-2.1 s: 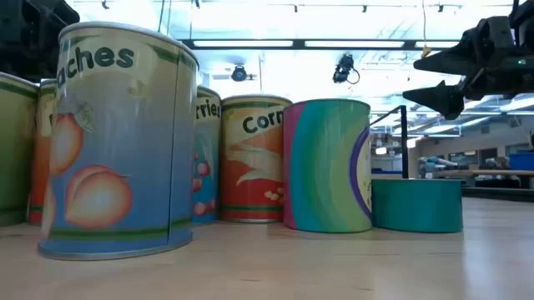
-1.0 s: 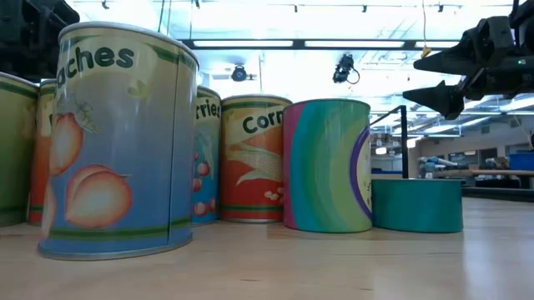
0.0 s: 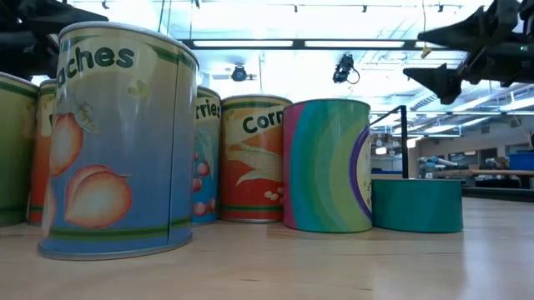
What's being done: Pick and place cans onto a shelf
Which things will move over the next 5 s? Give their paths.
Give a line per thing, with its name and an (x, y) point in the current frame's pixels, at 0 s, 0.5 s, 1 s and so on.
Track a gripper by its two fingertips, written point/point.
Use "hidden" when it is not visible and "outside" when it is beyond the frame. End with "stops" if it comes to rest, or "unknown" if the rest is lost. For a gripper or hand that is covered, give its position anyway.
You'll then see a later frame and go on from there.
robot's left gripper: (138, 72)/(108, 25) (139, 73)/(112, 27) (139, 73)/(112, 27) (142, 51)/(117, 7) (141, 45)/(117, 2) (142, 48)/(118, 7) (142, 52)/(118, 10) (144, 62)/(130, 26) (143, 56)/(130, 19) (143, 60)/(134, 26) (142, 57)/(136, 25)
robot's right gripper: (415, 38)/(402, 70) outside/(417, 27) outside/(414, 30) (410, 26)/(389, 61) (362, 48)/(354, 74) (318, 74)/(310, 93) (280, 69)/(270, 88) (268, 42)/(249, 69) (252, 31)/(238, 62) (256, 46)/(240, 75) (314, 53)/(283, 77)

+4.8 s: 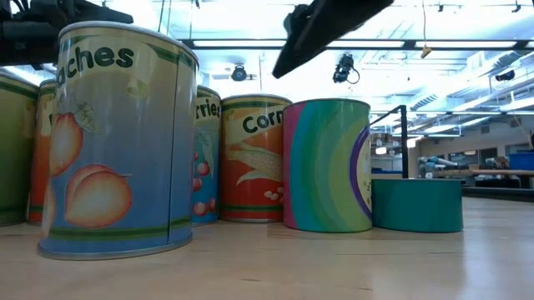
green can: (5, 148) (5, 148) (5, 148) (5, 148) (5, 148) (5, 148) (5, 148) (5, 148) (5, 148) (7, 132) (25, 77)
robot's left gripper: (142, 55)/(134, 22) (144, 71)/(136, 41) (155, 68)/(144, 39) (160, 63)/(155, 39) (118, 61)/(88, 19) (44, 69)/outside outside outside (0, 131)/outside outside (92, 85)/(71, 78)
robot's right gripper: (302, 57)/(276, 77) (297, 33)/(266, 67) (252, 13)/(235, 42) (279, 64)/(263, 71) (263, 82)/(257, 84) (285, 64)/(283, 66) (290, 68)/(288, 73) (285, 49)/(280, 61) (287, 60)/(280, 68) (288, 61)/(281, 69) (310, 65)/(297, 69)

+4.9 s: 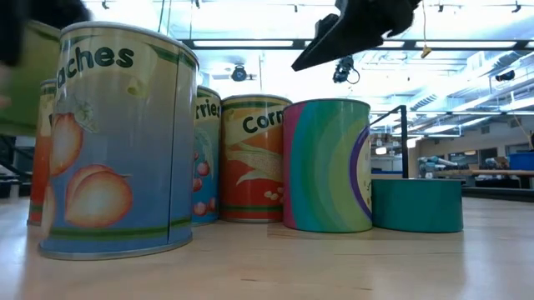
robot's left gripper: (58, 80)/(25, 70) (189, 108)/(190, 105) (247, 119)/(259, 118) (246, 139)/(258, 139) (242, 140)/(255, 140) (255, 122)/(264, 123) (252, 124)/(260, 121) (249, 126)/(252, 119) (248, 130)/(242, 132) (246, 131)/(243, 132) (241, 140)/(240, 140)
robot's right gripper: (304, 64)/(292, 69) (332, 62)/(321, 68) (335, 67)/(325, 73) (343, 77)/(331, 81) (343, 76)/(330, 80) (342, 76)/(330, 80) (340, 66)/(326, 74) (344, 83)/(330, 88) (343, 78)/(329, 85) (343, 74)/(327, 83) (342, 72)/(327, 82)

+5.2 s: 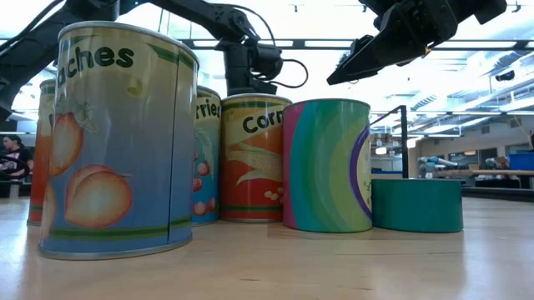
robot's left gripper: (243, 140)/(245, 139) (241, 139)/(258, 136) (244, 136)/(261, 136) (253, 96)/(268, 92) (252, 91)/(259, 87) (241, 64)/(249, 48) (247, 27)/outside (229, 42)/(220, 10) (196, 18)/outside (178, 15)/outside (179, 22)/outside
robot's right gripper: (342, 72)/(327, 82) (346, 76)/(330, 86) (343, 85)/(329, 92) (318, 100)/(313, 102) (303, 116)/(303, 116) (284, 124)/(287, 122) (287, 128)/(293, 129) (280, 142)/(289, 140) (283, 138)/(292, 139) (272, 139)/(281, 136) (259, 153)/(267, 142)

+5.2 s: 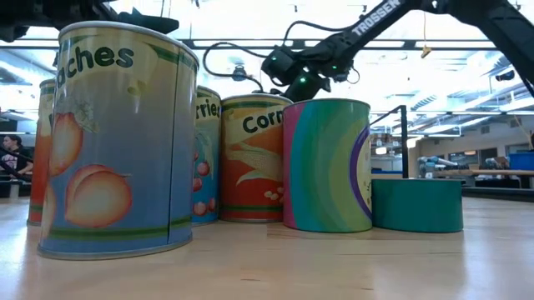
robot's left gripper: (179, 23)/outside (179, 28)/outside (179, 30)/outside (179, 31)/outside (179, 33)/(165, 0) (180, 35)/(166, 3) (179, 36)/(166, 5) (179, 42)/(166, 7) stops
robot's right gripper: (253, 155)/(260, 144) (266, 148)/(271, 143) (272, 148)/(278, 145) (261, 142)/(269, 138) (258, 149)/(263, 145) (252, 136)/(260, 130) (254, 142)/(261, 136) (249, 129)/(256, 128) (229, 91)/(240, 95) (225, 115)/(235, 116) (224, 119)/(234, 121)

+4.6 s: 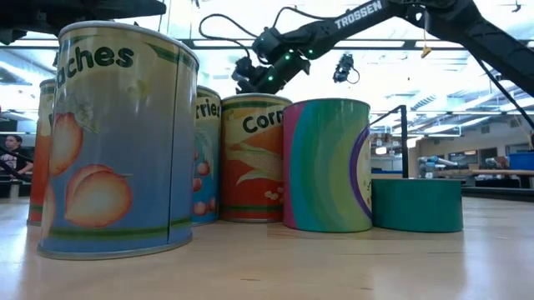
robot's left gripper: (179, 43)/(166, 9) (179, 45)/(166, 10) (178, 47)/(166, 11) (178, 47)/(166, 11) (178, 48)/(166, 13) (178, 49)/(167, 13) (178, 49)/(167, 13) (178, 49)/(167, 13) (176, 58)/(168, 25) stops
robot's right gripper: (224, 116)/(234, 117) (223, 121)/(233, 124) (227, 135)/(237, 137) (237, 135)/(238, 137) (238, 131)/(233, 135) (235, 142)/(230, 140) (241, 144)/(239, 140) (248, 141)/(249, 132) (247, 142)/(248, 131) (243, 125)/(246, 112) (215, 138)/(222, 118)

